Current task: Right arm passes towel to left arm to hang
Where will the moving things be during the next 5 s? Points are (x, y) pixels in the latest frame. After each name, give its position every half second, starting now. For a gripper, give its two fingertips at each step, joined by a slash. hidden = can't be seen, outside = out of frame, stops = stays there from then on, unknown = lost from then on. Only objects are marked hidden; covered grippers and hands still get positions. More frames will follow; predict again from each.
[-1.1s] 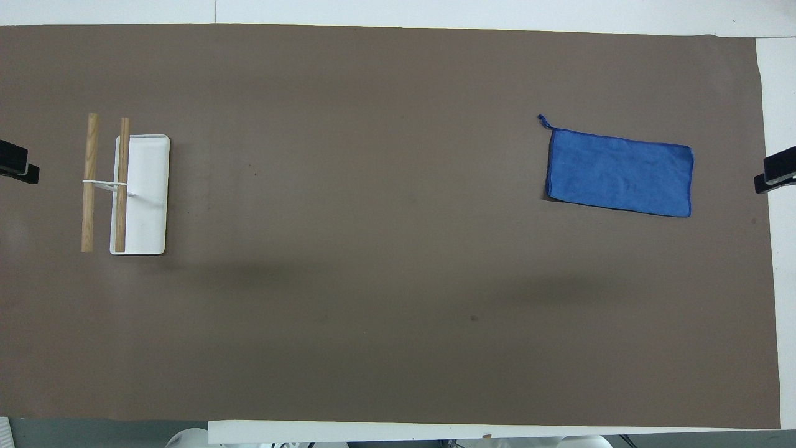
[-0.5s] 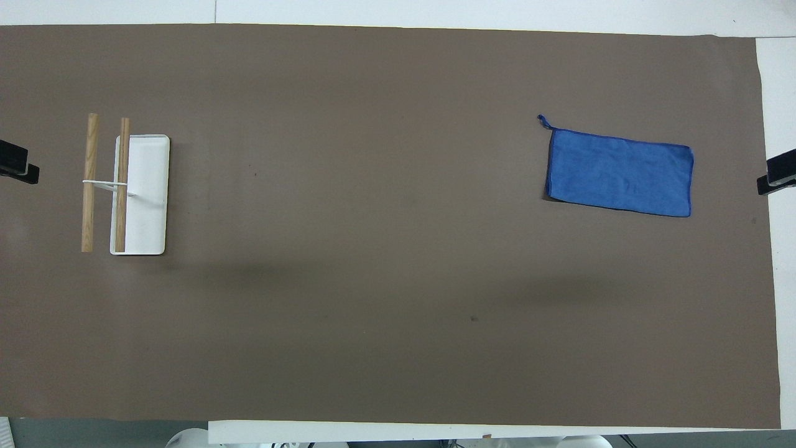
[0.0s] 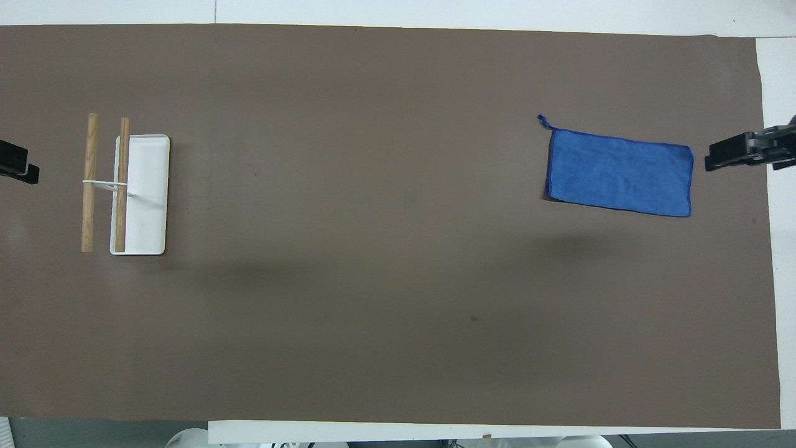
blue towel: (619, 172) (619, 172) (619, 172) (619, 172) (616, 172) (595, 171) (498, 164) (396, 166) (314, 170) (289, 176) (287, 175)
robot's left gripper: (25, 173)/outside (25, 173)/outside (25, 173)/outside (25, 173)/outside (25, 173)/outside (30, 171)/outside (80, 171)/(12, 191) (185, 146)/(139, 193) (251, 140)/(215, 187) (273, 131)/(245, 176) (269, 148)/(260, 162)
robot's right gripper: (759, 158)/(697, 160) (661, 160)/(616, 160) (635, 178)/(595, 178) (636, 193)/(597, 192) (625, 194)/(603, 194) (602, 184)/(600, 185) (508, 150)/(506, 149) (386, 149)/(384, 147) (320, 154)/(319, 152) (299, 162)/(298, 160) (300, 161)/(299, 159)

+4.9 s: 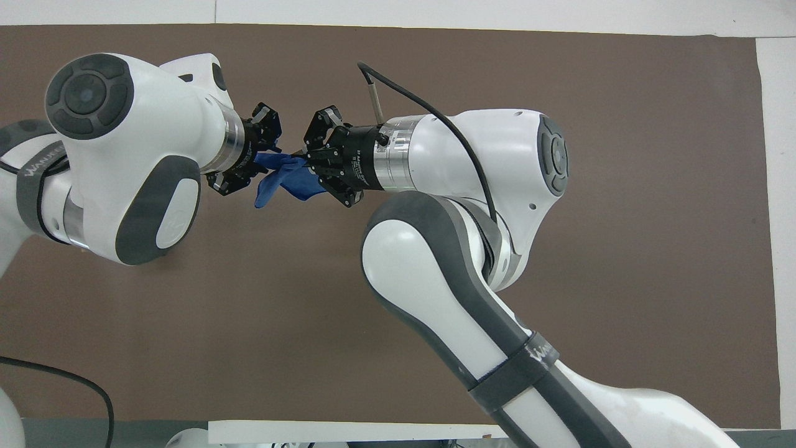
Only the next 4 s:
blue towel: (287, 175) (283, 173) (226, 178) (151, 161) (99, 156) (101, 163) (115, 172) (123, 171) (123, 171)
robot's left gripper: (269, 144)/(257, 165) (250, 146)/(250, 147) (183, 144)/(182, 145) (80, 129)/(79, 130) (0, 128)/outside (5, 163)/(4, 163) (3, 172)/outside (30, 168)/outside (48, 193)/outside
robot's right gripper: (300, 161)/(299, 159) (300, 161)/(299, 159) (323, 168)/(307, 137) (523, 122)/(479, 101) (728, 125)/(660, 120) outside/(742, 157) outside/(749, 169) outside/(762, 172) outside/(757, 184)

